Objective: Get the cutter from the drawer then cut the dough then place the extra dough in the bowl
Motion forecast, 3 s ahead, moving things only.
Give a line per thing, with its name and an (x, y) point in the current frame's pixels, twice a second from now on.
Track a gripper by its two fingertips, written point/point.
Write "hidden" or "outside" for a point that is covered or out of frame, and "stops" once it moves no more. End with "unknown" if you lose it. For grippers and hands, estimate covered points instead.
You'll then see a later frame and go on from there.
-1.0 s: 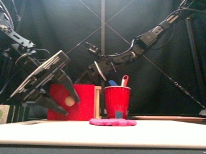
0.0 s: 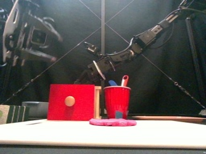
robot's left gripper: (40, 72)/(50, 49) (53, 32)/(46, 9) (49, 39)/(41, 20) (49, 39)/(42, 21) (49, 40)/(42, 21) (48, 41)/(41, 23) (47, 46)/(40, 28)
robot's right gripper: (79, 89)/(79, 89) (73, 71)/(74, 71) (80, 69)/(81, 71) (79, 82)/(81, 84) (79, 85)/(82, 88) (80, 93)/(82, 94) (74, 79)/(75, 79)

